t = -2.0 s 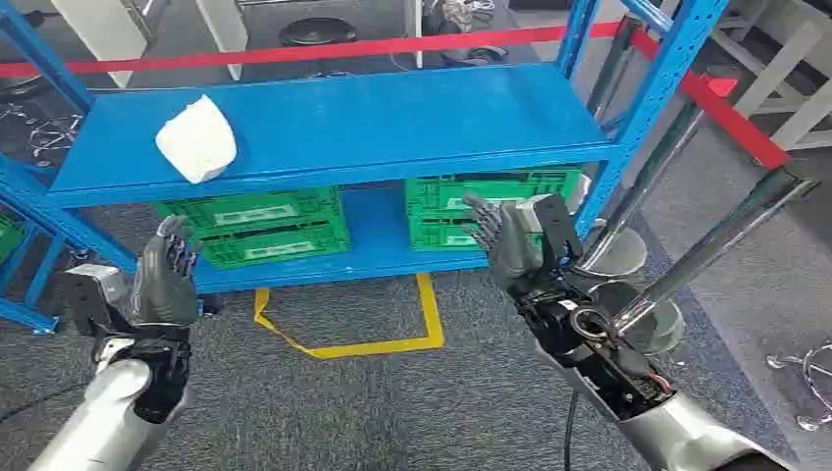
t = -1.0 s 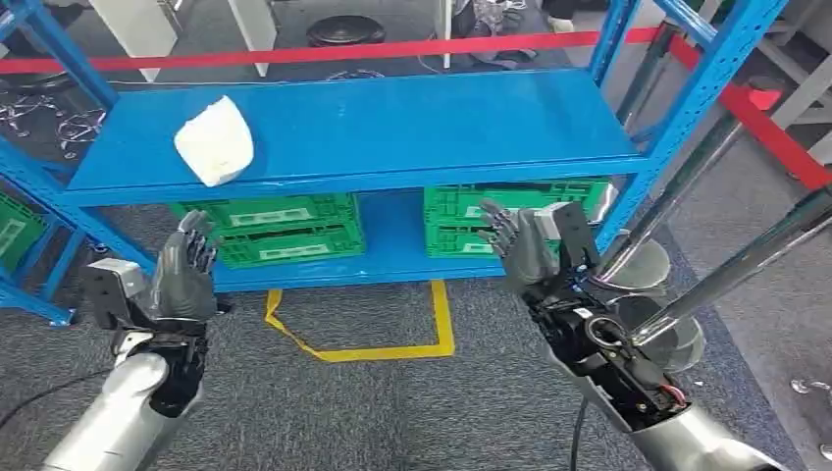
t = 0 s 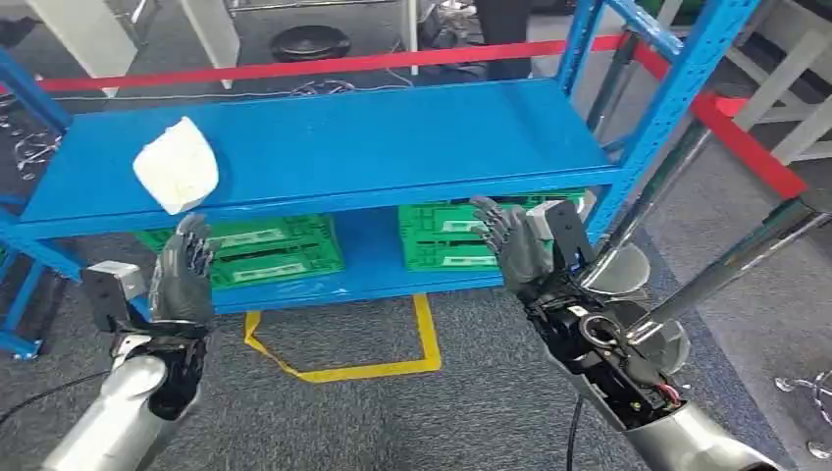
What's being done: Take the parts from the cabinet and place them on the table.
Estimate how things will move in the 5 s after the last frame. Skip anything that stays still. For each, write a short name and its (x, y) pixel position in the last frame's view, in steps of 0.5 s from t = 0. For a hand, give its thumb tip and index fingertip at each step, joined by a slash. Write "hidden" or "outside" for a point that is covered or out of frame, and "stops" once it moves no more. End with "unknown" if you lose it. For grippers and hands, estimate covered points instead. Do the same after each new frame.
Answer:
white curved plastic part: (177, 165) (138, 180) (138, 189) (139, 198) (164, 202) (190, 206) (277, 204) (319, 210) (382, 220) (403, 238) (415, 253)
left robot hand: (186, 221)/(203, 216) (170, 225)/(187, 220) (168, 225)/(185, 219) (165, 225)/(182, 219) (166, 226)/(183, 221) (168, 228)/(185, 223) (180, 223)/(197, 218) (176, 224)/(193, 218) (174, 224)/(191, 218) (162, 229)/(179, 224) (160, 231)/(177, 227)
right robot hand: (491, 208)/(471, 199) (485, 204)/(464, 195) (481, 204)/(461, 195) (477, 203)/(458, 194) (477, 204)/(458, 195) (477, 206)/(458, 196) (480, 206)/(460, 196) (476, 205)/(456, 196) (469, 207)/(450, 197) (463, 207)/(443, 196) (440, 228)/(434, 207)

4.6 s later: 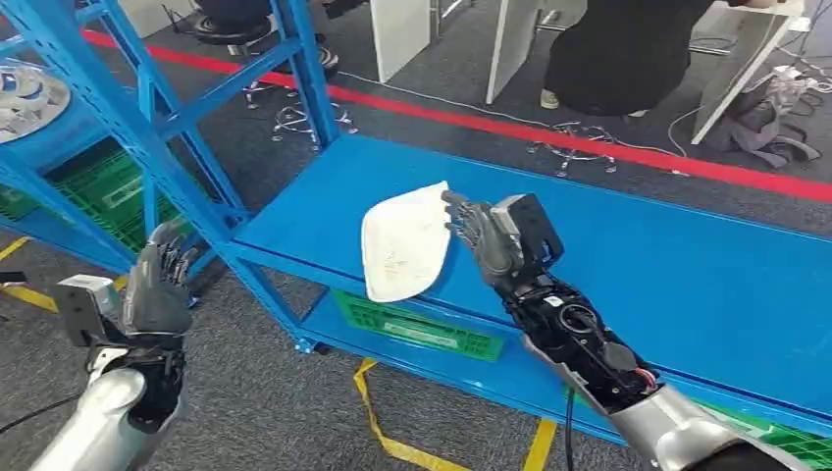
white curved plastic part: (407, 242) (417, 256) (428, 271) stops
left robot hand: (160, 230)/(177, 225) (160, 232)/(177, 227) (160, 233)/(178, 229) (155, 234)/(173, 230) (150, 234)/(168, 232) (147, 235)/(165, 232) (145, 236)/(162, 233) (142, 237)/(159, 233) (136, 239)/(154, 235) stops
right robot hand: (462, 207)/(442, 195) (435, 234)/(432, 209) (408, 260)/(422, 224) (420, 283)/(423, 240) (432, 306)/(424, 256) (430, 303)/(424, 251) (428, 299)/(424, 246) (443, 292)/(437, 240) (473, 277)/(465, 226) (494, 262)/(490, 211) (498, 255)/(503, 208)

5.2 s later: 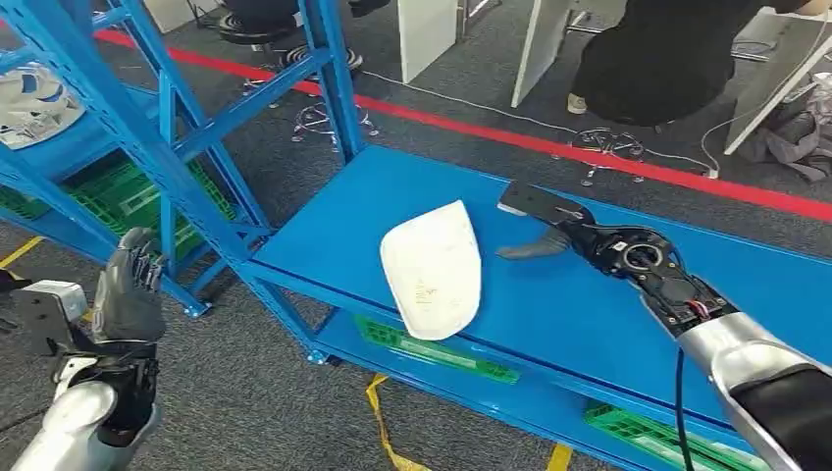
right robot hand: (498, 252)/(504, 206) (499, 255)/(506, 207) (465, 252)/(471, 204) (457, 249)/(463, 200) (453, 245)/(460, 196) (459, 243)/(469, 195) (454, 240)/(463, 195) (441, 238)/(443, 198) (432, 236)/(433, 200) (437, 237)/(445, 208) (441, 241)/(452, 215)

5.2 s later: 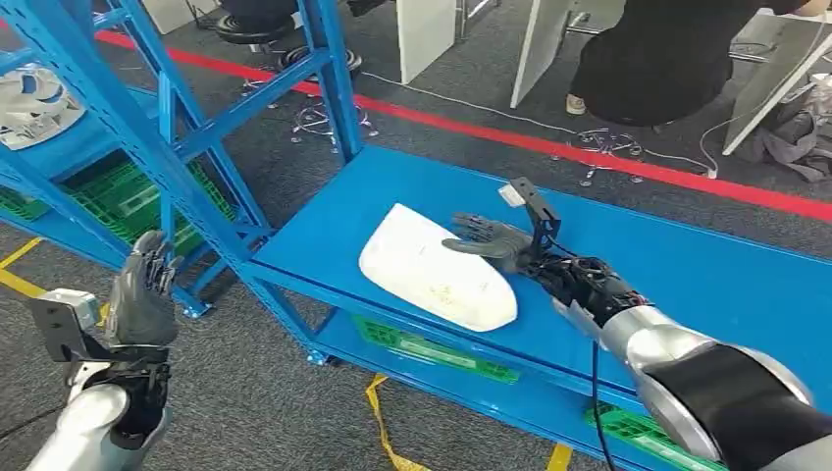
white curved plastic part: (437, 269) (437, 269) (437, 269) (437, 269) (437, 269) (439, 269) (456, 266) (462, 263) (468, 261) (474, 256) (454, 243)
right robot hand: (442, 243)/(452, 217) (438, 247)/(449, 217) (436, 250)/(447, 218) (437, 258)/(449, 222) (439, 263)/(450, 226) (441, 265)/(450, 231) (450, 252)/(455, 234) (453, 247)/(460, 233) (458, 245)/(470, 229) (465, 241)/(480, 226) (440, 225)/(458, 212)

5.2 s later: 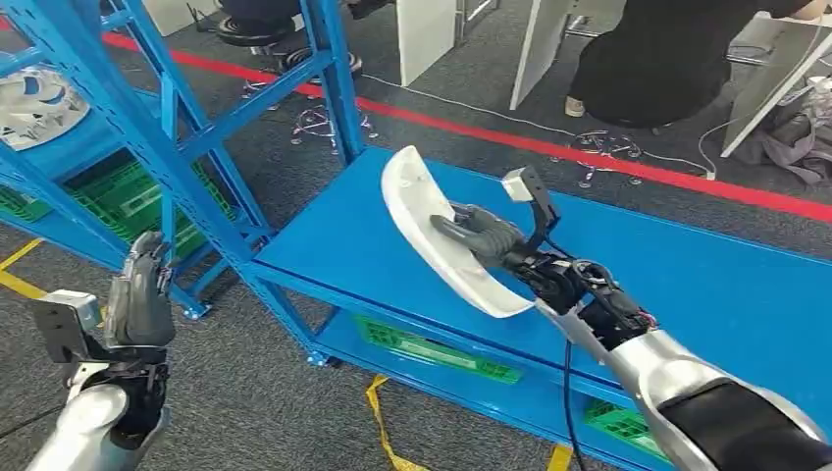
white curved plastic part: (446, 238) (442, 232) (439, 228) (437, 226) (435, 225) (434, 224) (430, 223) (428, 226) stops
left robot hand: (156, 251)/(156, 234) (181, 264)/(161, 235) (207, 275)/(168, 237) (204, 275)/(165, 236) (202, 276)/(162, 237) (202, 277)/(160, 239) (196, 275)/(156, 238) (203, 272)/(164, 233) (200, 271)/(161, 232) (202, 265)/(161, 227) (204, 264)/(162, 226)
right robot hand: (430, 219)/(450, 207) (431, 213)/(449, 198) (432, 208)/(447, 190) (426, 208)/(445, 187) (422, 208)/(444, 186) (419, 207)/(442, 185) (415, 204)/(439, 183) (412, 209)/(438, 187) stops

